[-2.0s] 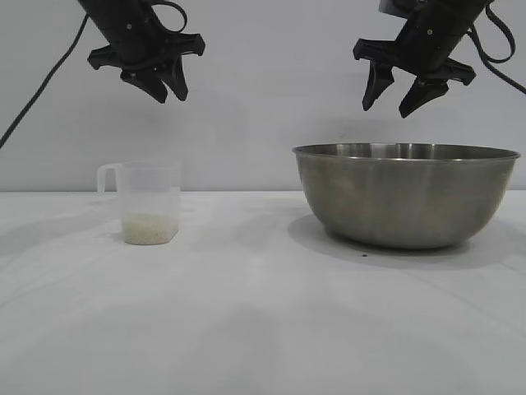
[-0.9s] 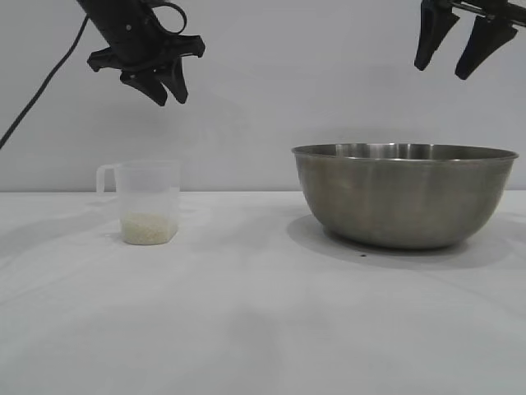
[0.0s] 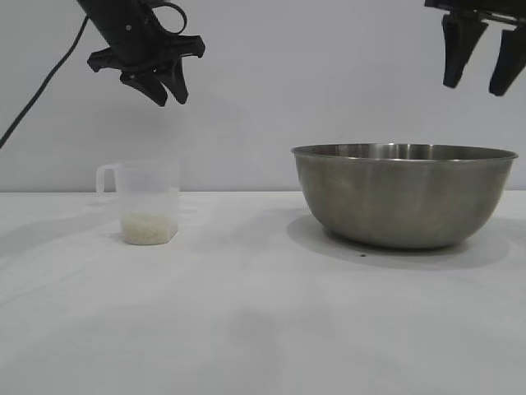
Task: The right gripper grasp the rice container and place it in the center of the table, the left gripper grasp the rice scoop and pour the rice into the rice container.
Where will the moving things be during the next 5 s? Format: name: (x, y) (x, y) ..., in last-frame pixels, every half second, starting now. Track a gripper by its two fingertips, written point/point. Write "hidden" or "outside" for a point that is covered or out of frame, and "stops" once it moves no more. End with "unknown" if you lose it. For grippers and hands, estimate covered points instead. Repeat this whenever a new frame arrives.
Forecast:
stainless steel bowl: (405, 195) (405, 195) (405, 195) (403, 195) (400, 197) (356, 199) stops
right gripper: (450, 86)/(496, 95) (475, 145)/(520, 154) (472, 180)/(515, 189) (487, 191)/(504, 196) (484, 189)/(495, 193) (441, 186)/(451, 189) (412, 186)/(468, 198) (423, 107)/(478, 114) outside outside outside

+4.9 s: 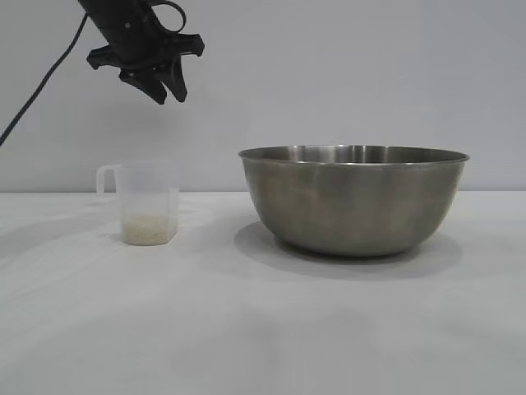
left gripper: (162, 104)/(182, 101) (162, 105)/(182, 104) (162, 105)/(182, 104) (162, 105)/(182, 104) (162, 105)/(182, 104) (162, 105)/(182, 104) (161, 90)/(182, 88) (144, 56)/(166, 53) (105, 57)/(126, 61) (95, 65)/(104, 84) (86, 96)/(89, 120)

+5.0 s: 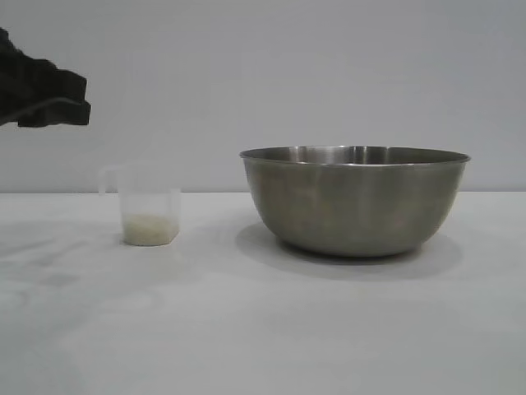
clear plastic measuring cup: (145, 202) (145, 202) (145, 202) (145, 202) (145, 202) (145, 202) (145, 202) (149, 203) (147, 203) (147, 183) (182, 118)
left gripper: (85, 91)/(89, 115) (86, 153)/(93, 171) (79, 219)/(86, 231) (81, 214)/(89, 226) (92, 202)/(101, 212) (99, 202)/(108, 213) (111, 196)/(121, 206) (120, 186)/(131, 195) (128, 186)/(135, 194) (141, 154)/(143, 170) (179, 88)/(172, 117)

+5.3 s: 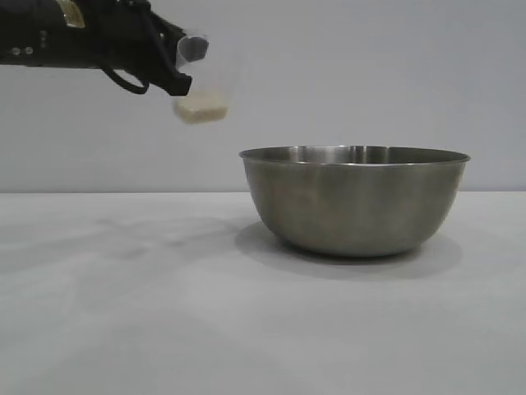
clear plastic measuring cup: (202, 81) (240, 108) (279, 134) hidden hidden hidden (178, 91) (169, 119) (154, 167) (150, 191) (155, 200)
left gripper: (201, 51)/(188, 86) (260, 76)/(257, 89) (319, 100)/(325, 91) (298, 68)/(303, 65) (277, 36)/(281, 38) (252, 19)/(256, 25) (213, 63)/(219, 68) (184, 107)/(190, 113) (161, 153)/(167, 159) (146, 180)/(154, 188) (136, 195)/(147, 205)

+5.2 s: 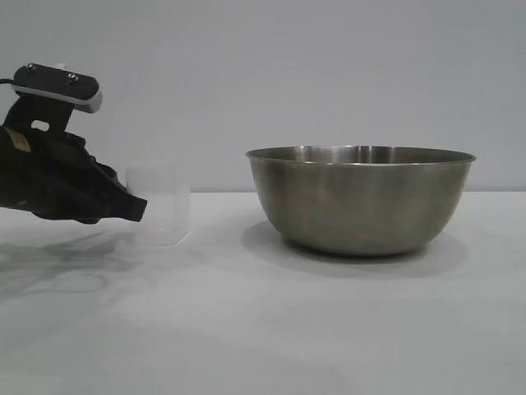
left gripper: (131, 201)/(144, 211) (118, 199)/(129, 212) (87, 131)/(96, 137) (33, 23)/(33, 53) outside outside outside outside outside outside outside

